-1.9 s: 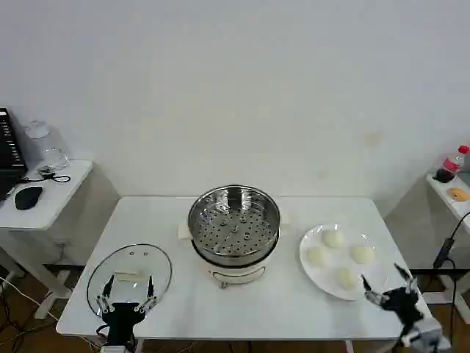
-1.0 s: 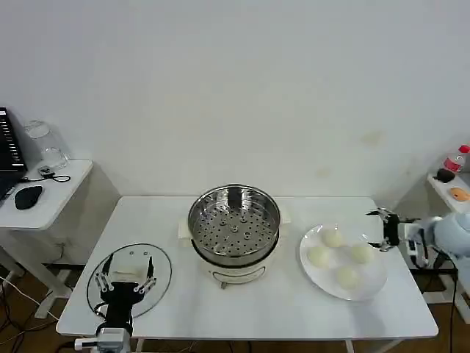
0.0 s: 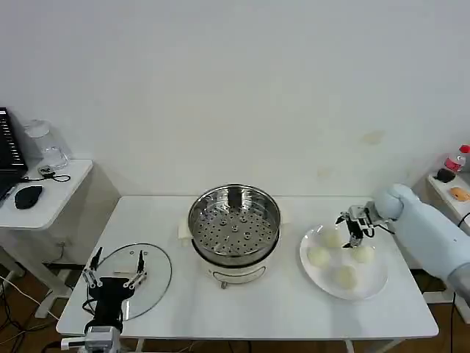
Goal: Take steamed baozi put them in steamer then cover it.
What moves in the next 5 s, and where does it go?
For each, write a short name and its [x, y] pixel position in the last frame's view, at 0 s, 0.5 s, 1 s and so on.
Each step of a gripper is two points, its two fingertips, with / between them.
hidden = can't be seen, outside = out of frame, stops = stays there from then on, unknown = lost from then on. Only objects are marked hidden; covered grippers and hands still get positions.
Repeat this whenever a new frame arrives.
white baozi: [333, 238] [333, 238] [324, 216] [315, 195] [302, 180] [275, 191] [248, 202] [236, 206] [233, 205] stops
robot's left gripper: [106, 245]/[140, 248] [104, 244]/[139, 247] [103, 245]/[138, 247] [98, 251]/[133, 252] [95, 255]/[129, 255] [92, 263]/[125, 262] [89, 265]/[123, 263] [90, 265]/[123, 263] [90, 265]/[124, 262] [99, 257]/[132, 256] [117, 246]/[149, 249]
robot's right gripper: [338, 249]/[333, 229] [335, 249]/[330, 233] [336, 243]/[331, 229] [330, 207]/[323, 192] [284, 184]/[274, 168] [249, 205]/[235, 194] [245, 212]/[231, 205] [239, 210]/[224, 203] [240, 210]/[220, 200] [261, 192]/[243, 176] [333, 225]/[320, 203]

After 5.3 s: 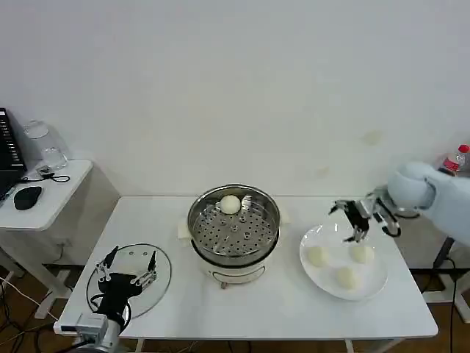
white baozi: [318, 256] [318, 256] [317, 256] [316, 255] [303, 231] [290, 207] [270, 192] [222, 210] [209, 218] stops
robot's left gripper: [121, 243]/[154, 247] [112, 242]/[145, 246] [108, 242]/[141, 246] [107, 242]/[140, 245] [109, 242]/[142, 245] [110, 239]/[142, 242] [101, 235]/[134, 238] [93, 232]/[127, 234] [90, 233]/[125, 235] [92, 233]/[127, 235] [96, 231]/[130, 234]
robot's right gripper: [341, 252]/[331, 229] [334, 267]/[325, 244] [320, 268]/[312, 247] [316, 265]/[311, 251] [325, 250]/[320, 235] [310, 208]/[305, 192] [251, 205]/[247, 188] [216, 223]/[213, 207] [203, 230]/[202, 214] [206, 236]/[204, 214] [228, 214]/[224, 191]

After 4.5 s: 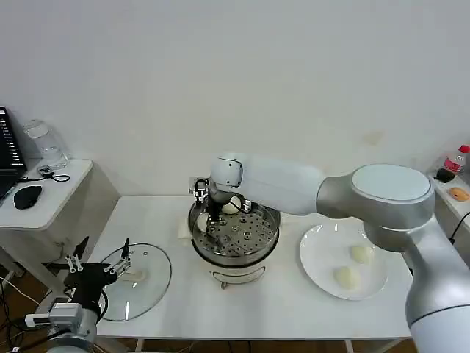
white baozi: [347, 277] [347, 277] [347, 277] [347, 277] [347, 277] [347, 277] [347, 277] [349, 269] [330, 232] [295, 179] [246, 204]
robot's left gripper: [92, 233]/[127, 235] [96, 231]/[130, 234] [104, 234]/[137, 237] [110, 241]/[143, 245] [109, 243]/[141, 246] [106, 244]/[138, 247] [106, 243]/[138, 246] [106, 243]/[138, 246] [102, 244]/[134, 246] [94, 249]/[126, 249] [90, 248]/[123, 247]
robot's right gripper: [206, 236]/[204, 214] [228, 214]/[224, 191] [304, 223]/[297, 199] [349, 265]/[341, 241] [359, 286]/[350, 262] [354, 290]/[345, 267] [347, 289]/[340, 269] [350, 282]/[344, 265] [342, 232]/[336, 215] [285, 191]/[277, 173] [241, 221]/[228, 206]

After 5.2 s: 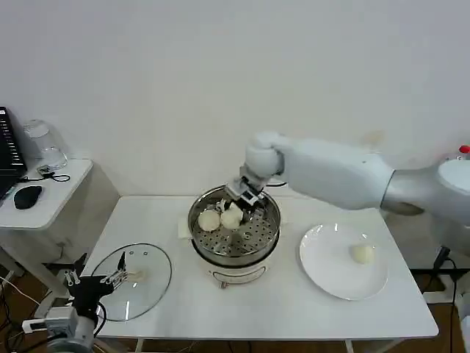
white baozi: [232, 218] [230, 238] stops
white baozi: [362, 254] [362, 254] [362, 254] [362, 254] [362, 254] [362, 254] [362, 254] [362, 254] [362, 253] [362, 250] [357, 227]
robot's left gripper: [89, 249]/[122, 248] [87, 250]/[121, 248] [88, 249]/[121, 247] [91, 245]/[124, 244] [99, 241]/[131, 241] [104, 243]/[136, 244] [104, 245]/[136, 246] [99, 246]/[132, 246] stops
robot's right gripper: [237, 233]/[223, 220] [238, 250]/[221, 240] [243, 249]/[221, 236] [256, 217]/[238, 199] [326, 213]/[316, 191] [372, 243]/[365, 219] [380, 260]/[374, 237] [367, 262]/[362, 241] [362, 266]/[357, 245] [360, 262]/[357, 247] [361, 238]/[357, 222]

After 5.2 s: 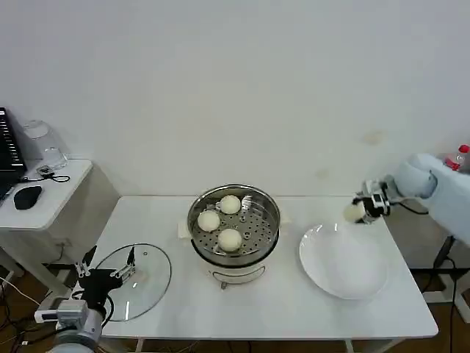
white baozi: [355, 213] [303, 185] [279, 200] [254, 214] [252, 219] stops
robot's left gripper: [100, 242]/[132, 243] [95, 237]/[128, 238] [90, 235]/[124, 235] [88, 236]/[121, 236] [88, 236]/[121, 237] [88, 236]/[121, 237] [90, 235]/[123, 235] [99, 238]/[132, 239] [107, 241]/[139, 242] [109, 246]/[139, 248] [97, 268]/[128, 268]
robot's right gripper: [350, 221]/[347, 203] [296, 198]/[292, 179] [248, 209]/[246, 191] [246, 227]/[244, 209] [251, 229]/[249, 212] [253, 231]/[251, 209] [252, 216]/[253, 194] [252, 195]/[262, 172] [288, 189]/[312, 173] [379, 252]/[410, 249] [402, 275]/[435, 275]

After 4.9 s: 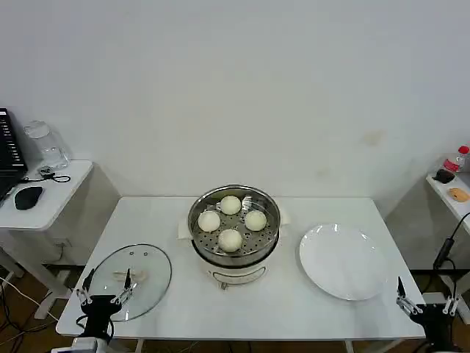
round glass lid: [129, 282] [129, 282] [129, 282] [129, 282] [129, 282] [129, 281] [130, 279] [128, 278] [118, 256] [122, 230] [150, 208]
robot's left gripper: [99, 264]/[129, 264] [94, 282]/[124, 286] [114, 265]/[135, 278] [117, 261]/[131, 276] [119, 255]/[129, 271] [125, 255]/[128, 260] [133, 260]/[133, 260] [134, 258]/[134, 258] [122, 240]/[122, 240] [118, 206]/[118, 206] [152, 185]/[152, 185]
robot's right gripper: [401, 272]/[434, 272] [401, 282]/[434, 281] [399, 286]/[432, 286] [398, 288]/[431, 288] [399, 288]/[432, 288] [399, 288]/[432, 288] [399, 288]/[432, 288] [399, 287]/[432, 287] [392, 283]/[424, 281] [381, 280]/[413, 278] [367, 282]/[398, 279]

